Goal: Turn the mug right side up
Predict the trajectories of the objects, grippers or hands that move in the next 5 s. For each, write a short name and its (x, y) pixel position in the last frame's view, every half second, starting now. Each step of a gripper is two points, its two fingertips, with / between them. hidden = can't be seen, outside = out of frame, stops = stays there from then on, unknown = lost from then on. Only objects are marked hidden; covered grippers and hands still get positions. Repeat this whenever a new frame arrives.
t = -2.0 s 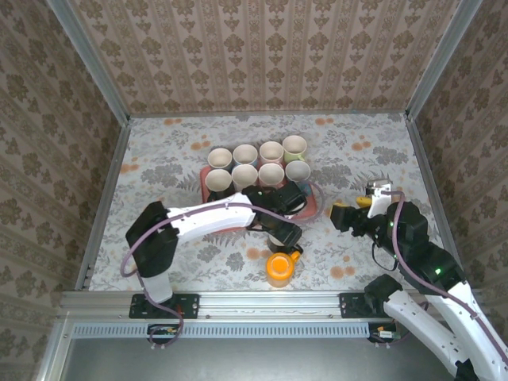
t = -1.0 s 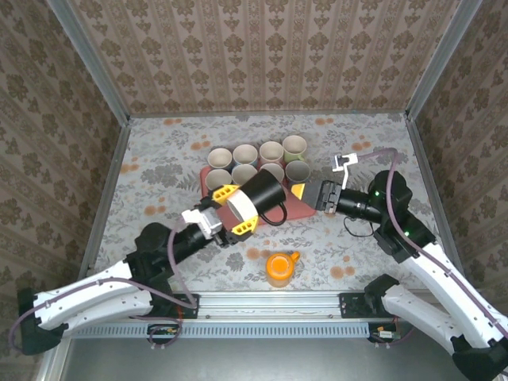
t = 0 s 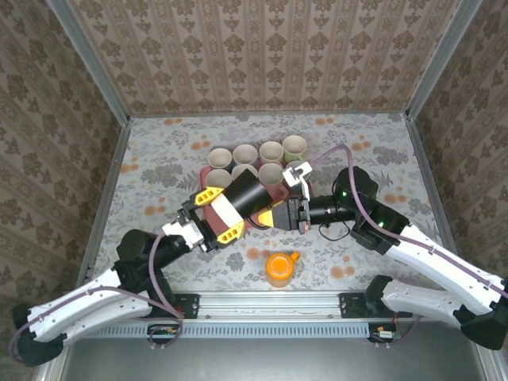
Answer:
black mug with white base: (242, 198) (272, 189) (277, 204) (277, 203) (277, 199) stops
orange mug: (280, 269) (280, 269) (280, 269) (280, 269) (280, 269) (280, 269) (280, 269) (280, 269) (280, 269) (273, 264) (258, 238)
robot's left gripper: (225, 193)/(242, 221) (184, 193)/(213, 211) (172, 207)/(203, 219) (173, 210)/(204, 222) (174, 211)/(205, 223) (190, 212)/(219, 228) (253, 228)/(273, 253) (277, 246)/(294, 273) (273, 255)/(287, 282) (273, 255)/(284, 277) (250, 208)/(262, 235)
robot's right gripper: (259, 217)/(259, 217) (282, 208)/(284, 206) (291, 222)/(294, 219) (281, 216)/(284, 214) (286, 212)/(289, 210) (278, 209)/(295, 196) (298, 197)/(321, 184) (316, 204)/(342, 191) (318, 207)/(345, 194) (317, 206)/(344, 194) (319, 200)/(343, 189)

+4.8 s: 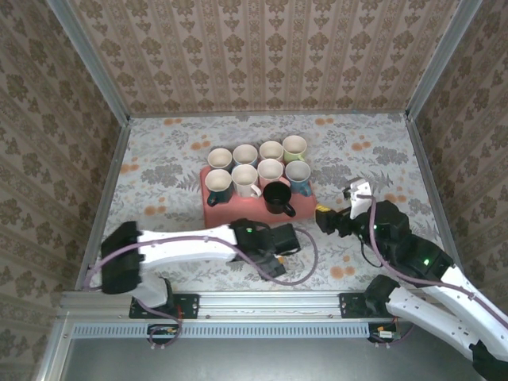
orange mug: (267, 258) (246, 210) (239, 210) (235, 210) (233, 212) (245, 203) (259, 192) (245, 207) (236, 211) (236, 207) (238, 206)
robot's left gripper: (265, 244)/(275, 267) (236, 201)/(247, 228) (232, 204)/(240, 222) (227, 205)/(233, 221) (229, 208)/(230, 223) (227, 203)/(230, 223) (195, 190)/(217, 219) (162, 181)/(197, 191) (171, 197)/(200, 196) (170, 199)/(199, 198) (169, 201)/(197, 199)
robot's right gripper: (318, 206)/(344, 194) (307, 208)/(327, 199) (267, 209)/(272, 214) (248, 215)/(251, 220) (243, 218)/(246, 222) (247, 217)/(248, 219) (285, 184)/(288, 183) (265, 216)/(268, 212) (246, 216)/(249, 212) (247, 215)/(250, 212) (239, 216)/(255, 204)

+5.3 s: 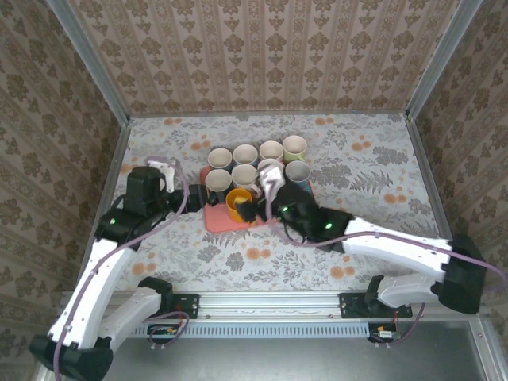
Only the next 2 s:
robot's left gripper: (173, 189)/(202, 190) (149, 179)/(179, 178) (147, 190)/(175, 188) (155, 191)/(182, 190) (148, 182)/(176, 180)
robot's right gripper: (239, 197)/(266, 180) (329, 156)/(363, 152) (352, 182)/(381, 186) (339, 172)/(366, 172) (340, 175)/(367, 175)

